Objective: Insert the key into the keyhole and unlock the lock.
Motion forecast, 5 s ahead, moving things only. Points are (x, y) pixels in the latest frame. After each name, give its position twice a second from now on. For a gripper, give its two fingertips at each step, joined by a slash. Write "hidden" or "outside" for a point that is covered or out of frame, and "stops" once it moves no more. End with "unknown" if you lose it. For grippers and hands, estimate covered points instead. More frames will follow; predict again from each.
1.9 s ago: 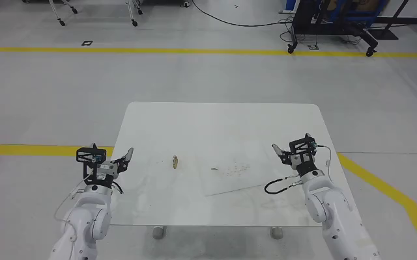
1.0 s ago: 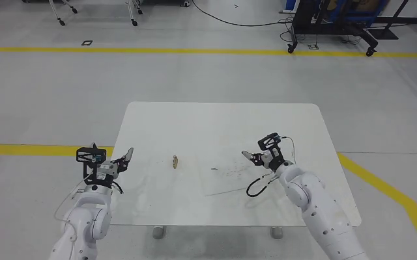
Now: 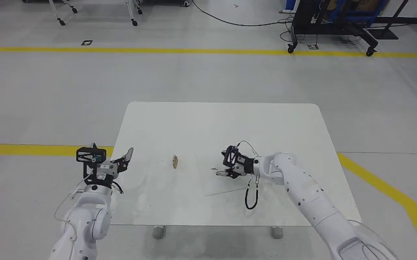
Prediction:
small silver key: (214, 169) (214, 169) (213, 161) (214, 157) stops
robot's left gripper: (93, 145)/(135, 150) (93, 145)/(135, 149) (93, 145)/(135, 149) (93, 145)/(135, 150) (93, 145)/(135, 150) (95, 141)/(139, 149) (173, 124)/(203, 152) (189, 122)/(209, 151) (170, 111)/(199, 134) (147, 108)/(183, 125) (147, 108)/(183, 125)
robot's right gripper: (217, 176)/(223, 153) (213, 178)/(214, 162) (212, 166)/(212, 165) (212, 157)/(212, 156) (212, 155)/(212, 154) stops

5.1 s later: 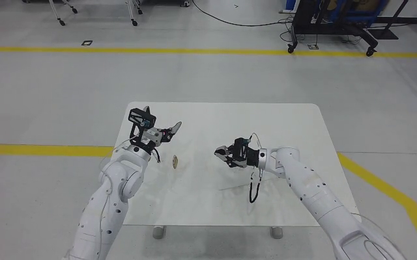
small silver key: (216, 155) (216, 155) (218, 148) (221, 136) (220, 134) (221, 131) (222, 131) (214, 135) (209, 138) (205, 140) (205, 140)
robot's left gripper: (147, 108)/(183, 125) (147, 108)/(183, 125) (147, 108)/(183, 125) (147, 108)/(183, 125) (147, 108)/(183, 125) (162, 122)/(186, 125) (191, 137)/(180, 117) (198, 142)/(194, 133) (204, 142)/(204, 139) stops
robot's right gripper: (214, 154)/(214, 153) (214, 154)/(214, 153) (217, 144)/(217, 144) (223, 130)/(223, 130) (221, 129)/(221, 129) (225, 124)/(225, 124) (225, 124)/(225, 124) (219, 127)/(219, 127) (211, 130)/(211, 130) (205, 134)/(205, 134) (206, 134)/(205, 134)

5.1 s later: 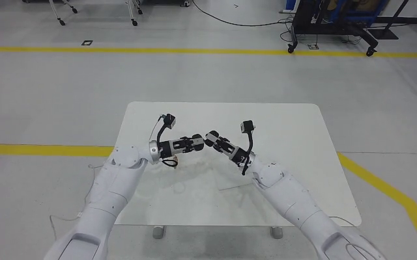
small silver key: (205, 140) (205, 138) (204, 135) (202, 145) (205, 159) (208, 164) (212, 162) (224, 152) (235, 142) stops
robot's left gripper: (204, 140)/(204, 140) (203, 138)/(203, 138) (202, 136)/(202, 136) (197, 140)/(197, 140) (204, 160)/(204, 160) (205, 164)/(205, 164) (206, 166)/(206, 166) (206, 165)/(206, 165) (199, 167)/(204, 159) (185, 144)/(200, 147) (152, 153)/(182, 166)
robot's right gripper: (206, 134)/(206, 134) (206, 133)/(206, 134) (210, 134)/(210, 138) (221, 142)/(223, 144) (220, 152)/(218, 161) (210, 160)/(210, 165) (208, 163)/(208, 166) (208, 165)/(208, 165) (237, 141)/(237, 141) stops

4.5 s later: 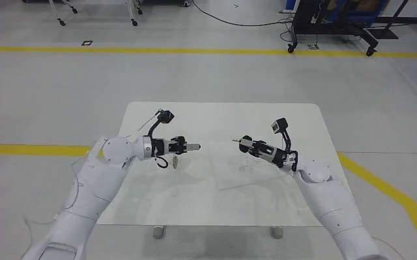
small silver key: (237, 140) (237, 140) (237, 140) (237, 140) (237, 140) (237, 140) (237, 140) (237, 140) (237, 140) (236, 140) (221, 135)
brass padlock: (175, 162) (175, 162) (175, 162) (176, 161) (176, 160) (176, 159) (177, 160) (177, 159) (182, 148) (187, 142) (194, 155)
robot's left gripper: (185, 144)/(200, 147) (152, 153)/(182, 166) (165, 157)/(183, 165) (171, 158)/(179, 162) (175, 160)/(175, 160) (175, 159)/(175, 159) (172, 158)/(180, 161) (176, 158)/(178, 158) (180, 147)/(180, 147) (186, 140)/(186, 139) (194, 153)/(194, 153)
robot's right gripper: (239, 140)/(239, 140) (239, 140)/(239, 140) (239, 140)/(239, 140) (239, 140)/(239, 140) (239, 140)/(239, 140) (239, 140)/(239, 140) (239, 140)/(239, 140) (239, 140)/(239, 140) (239, 140)/(239, 140) (239, 140)/(239, 140) (223, 133)/(223, 133)

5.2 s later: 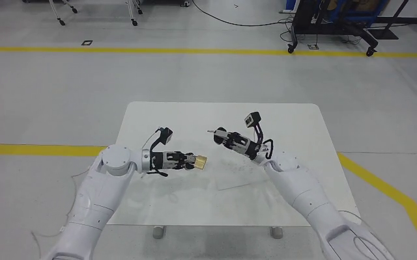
small silver key: (212, 131) (197, 138) (197, 138) (198, 137) (203, 139) (199, 144) (195, 149) (195, 149) (194, 148) (196, 142) (197, 141)
brass padlock: (197, 162) (196, 155) (190, 152) (184, 149) (183, 147) (184, 144) (184, 142) (186, 143) (185, 143) (187, 149) (187, 150)
robot's left gripper: (197, 159)/(197, 159) (196, 153)/(196, 153) (189, 144)/(189, 143) (188, 144)/(188, 144) (185, 142)/(185, 141) (182, 135)/(182, 135) (185, 138)/(185, 137) (187, 139)/(187, 138) (187, 138)/(187, 138) (185, 138)/(185, 138) (191, 147)/(191, 146)
robot's right gripper: (214, 131)/(214, 131) (200, 138)/(200, 138) (198, 139)/(198, 139) (202, 137)/(202, 137) (206, 137)/(206, 137) (198, 145)/(198, 145) (197, 147)/(197, 148) (197, 147)/(197, 147) (195, 145)/(195, 145) (198, 137)/(198, 137) (199, 141)/(199, 141)

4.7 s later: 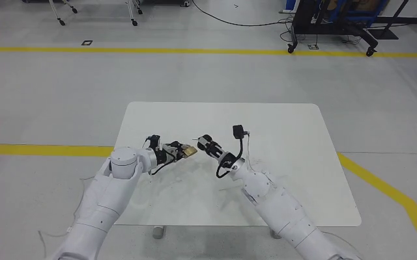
small silver key: (197, 139) (197, 143) (197, 147) (195, 148) (195, 150) (194, 150) (193, 148) (194, 147) stops
brass padlock: (188, 151) (187, 150) (186, 148) (187, 149) (185, 145) (184, 141) (185, 141) (186, 141) (187, 141) stops
robot's left gripper: (191, 146)/(191, 146) (191, 146)/(191, 146) (188, 144)/(188, 143) (191, 145)/(191, 145) (186, 139)/(186, 139) (186, 135)/(186, 135) (187, 137)/(187, 137) stops
robot's right gripper: (199, 137)/(199, 137) (198, 143)/(198, 143) (197, 150)/(197, 150) (195, 146)/(195, 146) (195, 152)/(195, 152) (195, 150)/(195, 150) (194, 149)/(194, 149) (196, 146)/(196, 147) (194, 147)/(194, 147) (195, 145)/(195, 145) (195, 142)/(196, 146)

